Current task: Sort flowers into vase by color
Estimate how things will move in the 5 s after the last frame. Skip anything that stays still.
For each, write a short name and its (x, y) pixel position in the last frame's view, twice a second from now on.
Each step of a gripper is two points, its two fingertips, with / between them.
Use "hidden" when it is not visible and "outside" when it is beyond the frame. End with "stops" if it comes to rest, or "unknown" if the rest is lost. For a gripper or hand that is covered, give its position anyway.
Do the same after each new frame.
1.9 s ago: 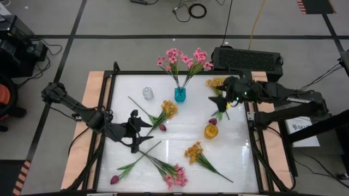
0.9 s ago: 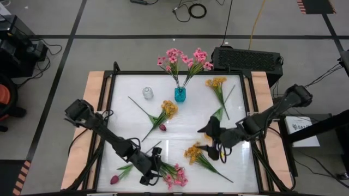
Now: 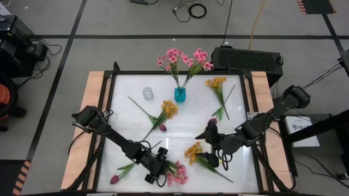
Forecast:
pink flower bunch: (170, 169) (170, 166) (169, 158) (167, 142) (163, 131) (163, 130) (169, 133) (171, 134) (173, 134) (172, 129) (171, 124)
robot's left gripper: (167, 165)/(164, 173) (167, 165)/(166, 166) (167, 159)/(166, 160) (164, 142)/(163, 143) (163, 129)/(163, 130) (166, 132)/(166, 134) (172, 136)/(172, 137) (174, 136)/(173, 138) (176, 136)/(176, 137) (177, 133)/(176, 136) (162, 120)/(164, 133)
robot's right gripper: (195, 154)/(195, 139) (195, 155)/(195, 140) (194, 156)/(194, 140) (194, 140)/(197, 124) (188, 132)/(192, 115) (181, 139)/(182, 120) (182, 143)/(180, 123) (172, 142)/(171, 123) (170, 139)/(169, 128) (169, 133)/(169, 133) (174, 130)/(174, 129)

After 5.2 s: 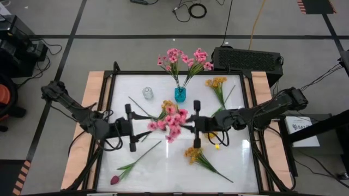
pink flower bunch: (171, 124) (174, 84) (171, 71) (169, 72) (169, 72) (169, 72) (168, 72) (165, 75) (163, 80) (162, 85) (162, 94)
robot's left gripper: (153, 118)/(154, 130) (146, 112)/(149, 122) (149, 112)/(152, 121) stops
robot's right gripper: (175, 122)/(175, 122) (175, 82)/(175, 82) (172, 80)/(172, 80) (172, 80)/(172, 79) (173, 80)/(173, 80) (172, 79)/(172, 79) (173, 78)/(173, 78) (171, 82)/(171, 82) (172, 86)/(172, 84) (172, 89)/(174, 81) (173, 92)/(175, 81)

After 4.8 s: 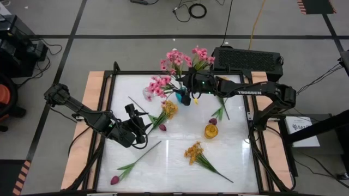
pink flower bunch: (162, 88) (162, 104) (162, 107) (163, 106) (166, 105) (167, 104) (170, 100) (173, 95) (172, 96) (170, 98) (169, 99)
robot's left gripper: (149, 113)/(152, 123) (149, 113)/(152, 123) (152, 112)/(155, 122) (155, 104)/(160, 114) (161, 100)/(165, 110) (163, 101)/(167, 111) (164, 103)/(168, 113) (163, 106)/(167, 116) (163, 104)/(167, 114) (165, 93)/(169, 103) (166, 91)/(170, 100)
robot's right gripper: (173, 90)/(175, 80) (173, 95)/(176, 82) (180, 92)/(183, 79) (182, 109)/(184, 96) (174, 110)/(175, 102) (174, 102)/(174, 101) (178, 92)/(178, 91) (183, 83)/(183, 83) (184, 84)/(185, 83) (183, 97)/(187, 88) (183, 102)/(186, 92)

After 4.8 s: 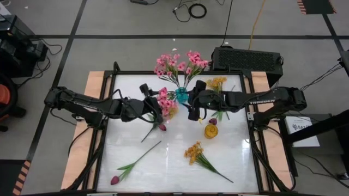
pink flower bunch: (169, 99) (169, 99) (168, 98) (171, 87) (173, 85) (175, 83) stops
robot's left gripper: (165, 91)/(169, 101) (166, 91)/(170, 100) (166, 91)/(170, 100) (165, 90)/(169, 100) (161, 92)/(165, 101) (160, 98)/(164, 107) (159, 101)/(163, 111) (157, 112)/(160, 121) (155, 127)/(157, 137) (146, 123)/(148, 132) (145, 129)/(147, 139)
robot's right gripper: (182, 103)/(184, 93) (178, 104)/(181, 94) (175, 96)/(176, 92) (177, 89)/(177, 89) (179, 90)/(179, 90) (178, 92)/(180, 88) (186, 98)/(191, 88) (206, 105)/(211, 96) (204, 116)/(209, 107) (203, 113)/(207, 105) (207, 109)/(211, 103)

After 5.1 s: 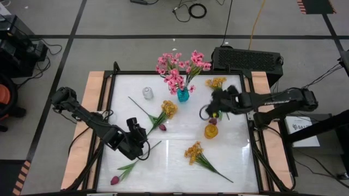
yellow flower bunch: (164, 115) (164, 115) (164, 115) (164, 115) (164, 115) (165, 114) (167, 116) (161, 123) (149, 117) (141, 101) (147, 101)
robot's left gripper: (145, 130)/(147, 139) (146, 129)/(147, 138) (149, 122)/(151, 131) (154, 118)/(157, 126) (154, 117)/(158, 124) (158, 117)/(161, 124) (161, 119)/(162, 120) (155, 128)/(155, 129) (138, 117)/(138, 118) (133, 108)/(133, 109) (141, 109)/(141, 110)
robot's right gripper: (211, 101)/(216, 96) (218, 96)/(224, 92) (217, 95)/(223, 91) (216, 93)/(222, 89) (216, 93)/(222, 89) (216, 93)/(222, 89) (215, 93)/(221, 89) (216, 91)/(221, 87) (209, 91)/(214, 85) (185, 107)/(187, 98) (149, 122)/(150, 112)

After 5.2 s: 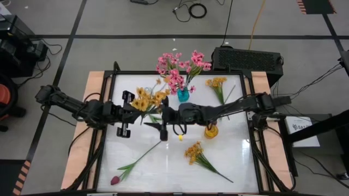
yellow flower bunch: (149, 101) (152, 105) (154, 108) (153, 101) (153, 99) (153, 99) (146, 97) (119, 80) (107, 70) (114, 71) (120, 72)
robot's left gripper: (142, 111)/(142, 112) (146, 115)/(146, 116) (146, 115)/(146, 116) (143, 106)/(143, 115) (150, 101)/(152, 117) (156, 94)/(159, 108) (155, 102)/(155, 104) (128, 86)/(129, 87) (130, 80)/(130, 81) (131, 80)/(132, 81) (129, 77)/(130, 77)
robot's right gripper: (144, 122)/(145, 113) (143, 125)/(143, 116) (143, 120)/(143, 120) (151, 113)/(151, 113) (153, 108)/(153, 108) (154, 109)/(154, 109) (155, 109)/(155, 109) (155, 113)/(156, 107) (159, 115)/(161, 106) (170, 112)/(172, 104) (170, 112)/(172, 105)

